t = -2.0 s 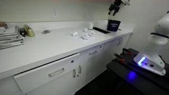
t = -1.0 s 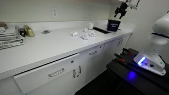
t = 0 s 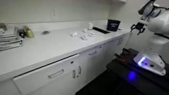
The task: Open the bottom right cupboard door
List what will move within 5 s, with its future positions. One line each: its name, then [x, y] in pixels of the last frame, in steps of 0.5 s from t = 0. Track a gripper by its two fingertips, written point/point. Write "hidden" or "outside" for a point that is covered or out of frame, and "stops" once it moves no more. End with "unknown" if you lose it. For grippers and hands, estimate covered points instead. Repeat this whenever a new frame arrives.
gripper: [137, 35]/[131, 32] [138, 35]/[131, 33] [140, 38]/[135, 34] [135, 43]/[132, 39] [134, 42]/[131, 38] [132, 43]/[130, 39] [129, 41]/[128, 38] [128, 41]/[128, 38] [124, 41]/[125, 39] [122, 42]/[123, 40] [121, 41]/[123, 39]

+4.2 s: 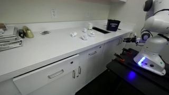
white cupboard door with metal handle: [121, 46] [121, 46] [121, 46] [121, 46] [121, 47] [123, 47] [126, 48] [129, 49] [131, 49] stops
gripper: [123, 41]/[124, 39] [122, 41]/[123, 40] [121, 41]/[122, 40] [121, 40]/[121, 40] [121, 41]/[122, 40] [126, 42]/[126, 42] [131, 44]/[131, 44] [136, 45]/[136, 45] [140, 47]/[139, 46] [141, 49]/[139, 46] [148, 46]/[145, 43]

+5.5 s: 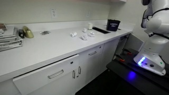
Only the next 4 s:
white cupboard door with metal handle: [132, 49] [132, 49] [132, 49] [132, 49] [132, 49] [133, 49] [134, 48] stops
gripper: [154, 42]/[150, 39] [153, 37]/[148, 35] [140, 37]/[138, 35] [135, 39]/[135, 38] [135, 41]/[135, 41] [137, 45]/[137, 45] [141, 45]/[141, 45] [140, 44]/[140, 44] [138, 39]/[138, 39]

